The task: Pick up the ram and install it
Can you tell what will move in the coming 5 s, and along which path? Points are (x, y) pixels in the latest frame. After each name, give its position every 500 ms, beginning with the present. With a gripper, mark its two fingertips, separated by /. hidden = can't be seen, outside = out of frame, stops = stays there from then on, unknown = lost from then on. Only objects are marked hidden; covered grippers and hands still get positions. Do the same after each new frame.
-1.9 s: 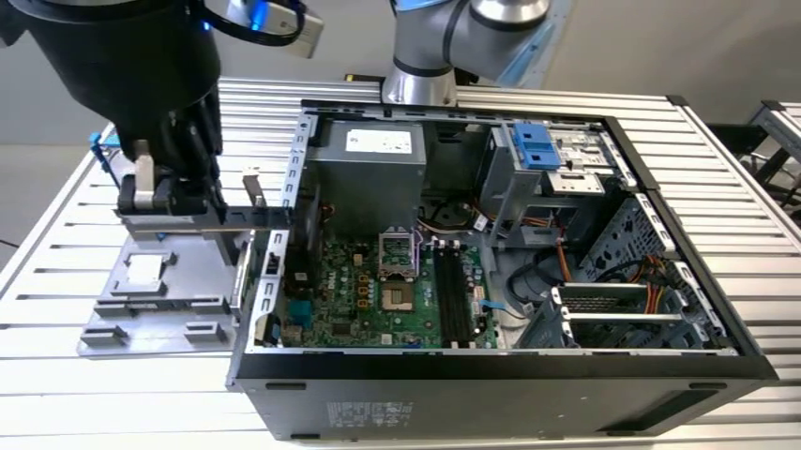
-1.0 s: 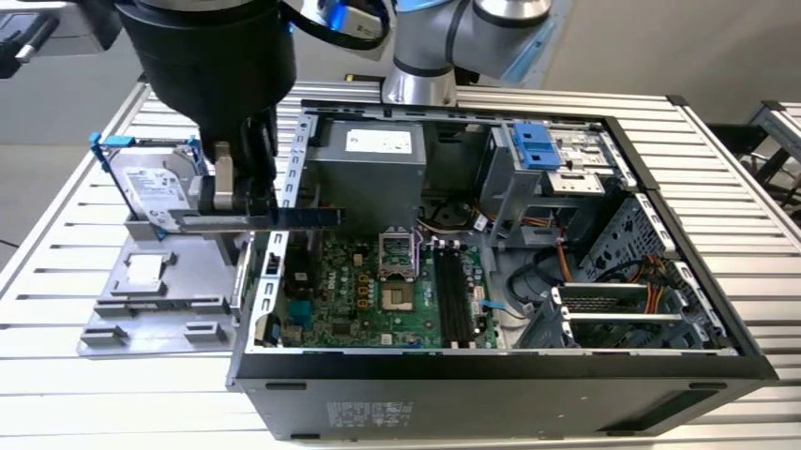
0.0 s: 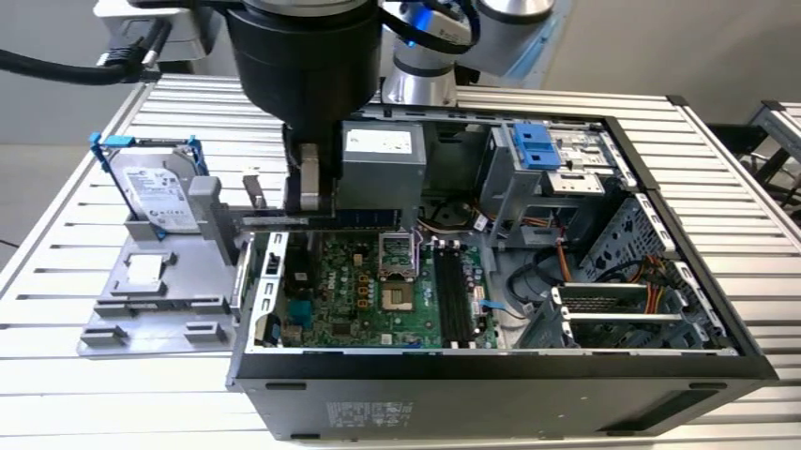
RAM stick: (317, 220) (344, 220) (370, 220) (395, 221) (420, 221) (443, 221) (464, 219) (474, 217) (478, 216) stops
gripper: (324, 218)/(324, 218) (351, 218)/(351, 218) (378, 219)/(378, 219) (404, 219)/(404, 219) (427, 219)/(427, 219) (450, 219)/(450, 219) (469, 217)/(469, 217) (479, 216)/(479, 216) (482, 216)/(482, 216) stops

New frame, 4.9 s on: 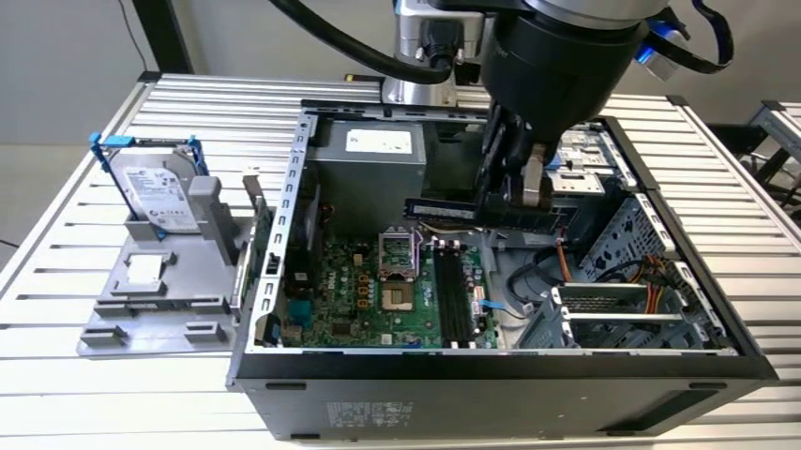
RAM stick: (482, 216) (480, 205) (478, 193) (476, 182) (477, 171) stops
gripper: (486, 215)/(486, 215) (486, 215)/(486, 215) (482, 201)/(482, 201) (480, 184)/(480, 184) (479, 171)/(479, 171) stops

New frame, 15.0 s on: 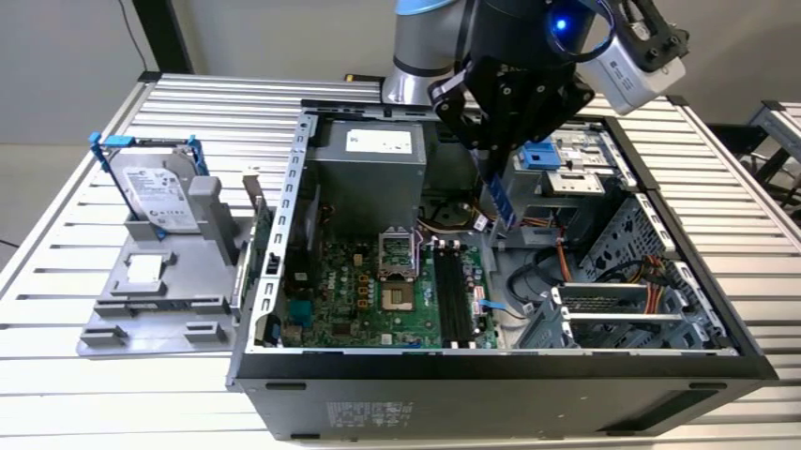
RAM stick: (493, 177) (494, 179) (497, 180) (500, 184) (501, 190) (498, 199) (496, 205) (494, 212) (492, 219) (490, 223) (487, 227)
gripper: (489, 174)/(489, 174) (489, 174)/(489, 174) (492, 175)/(492, 175) (496, 181)/(496, 181) (496, 186)/(496, 186) (494, 193)/(494, 193) (492, 199)/(492, 199) (490, 206)/(490, 206) (489, 212)/(489, 212) (487, 218)/(487, 218) (485, 224)/(485, 224)

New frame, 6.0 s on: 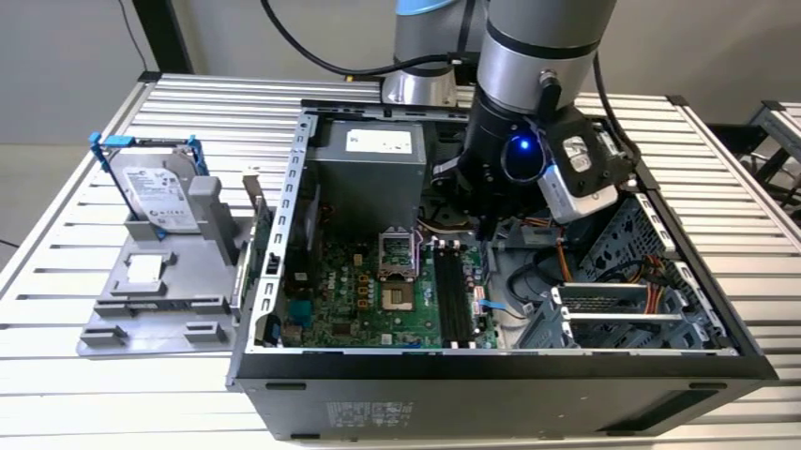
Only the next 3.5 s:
RAM stick: (483, 235) (482, 236) (481, 240) (479, 245) (478, 250) (477, 255) (477, 260) (476, 265)
gripper: (483, 235)/(483, 235) (482, 235)/(482, 235) (481, 241)/(481, 241) (479, 246)/(479, 246) (477, 251)/(477, 251) (476, 257)/(476, 257) (476, 263)/(476, 263) (476, 267)/(476, 267)

